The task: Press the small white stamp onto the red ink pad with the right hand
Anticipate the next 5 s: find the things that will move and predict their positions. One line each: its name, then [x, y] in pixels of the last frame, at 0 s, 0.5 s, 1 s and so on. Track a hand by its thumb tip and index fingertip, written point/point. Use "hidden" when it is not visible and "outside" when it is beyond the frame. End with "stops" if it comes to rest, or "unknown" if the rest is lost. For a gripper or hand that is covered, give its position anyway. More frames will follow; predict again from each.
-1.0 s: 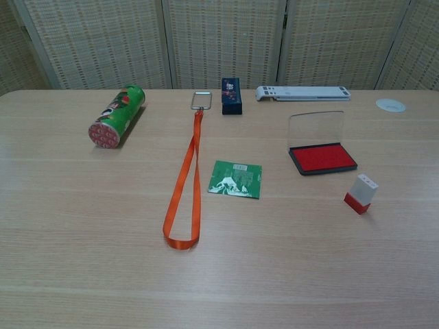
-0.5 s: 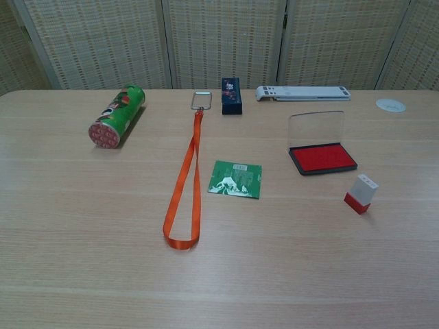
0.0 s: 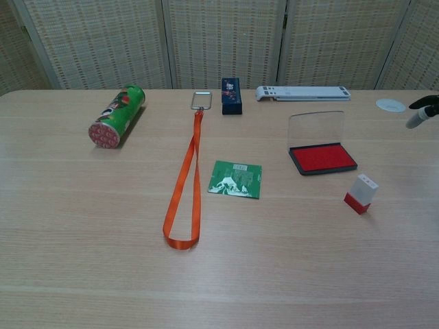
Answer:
small white stamp with red base: [361, 194] [361, 194] [361, 194] [362, 195] [361, 187] [358, 159] [354, 138] [343, 139] [337, 144] [338, 147] [337, 144]
right robot hand: [438, 168]/[408, 126] [417, 186]/[367, 147] [395, 195]/[351, 160] [382, 200]/[353, 174] [373, 190]/[359, 172] [369, 163]/[358, 145] [365, 141]/[356, 123] [352, 141]/[344, 125] [345, 144]/[337, 130] [345, 148]/[337, 134] [345, 145]/[336, 130]

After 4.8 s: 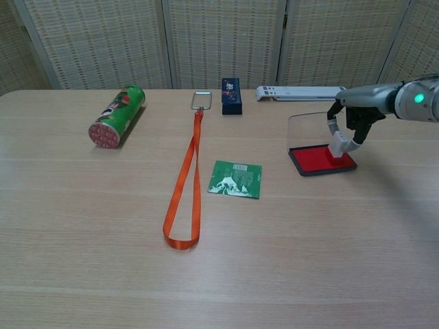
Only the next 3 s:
small white stamp with red base: [338, 147] [336, 138] [332, 167] [334, 180] stops
right robot hand: [344, 149]/[336, 134] [345, 140]/[336, 123] [341, 168]/[330, 152] [343, 181]/[330, 165] [349, 181]/[320, 153] [367, 167]/[321, 122] outside

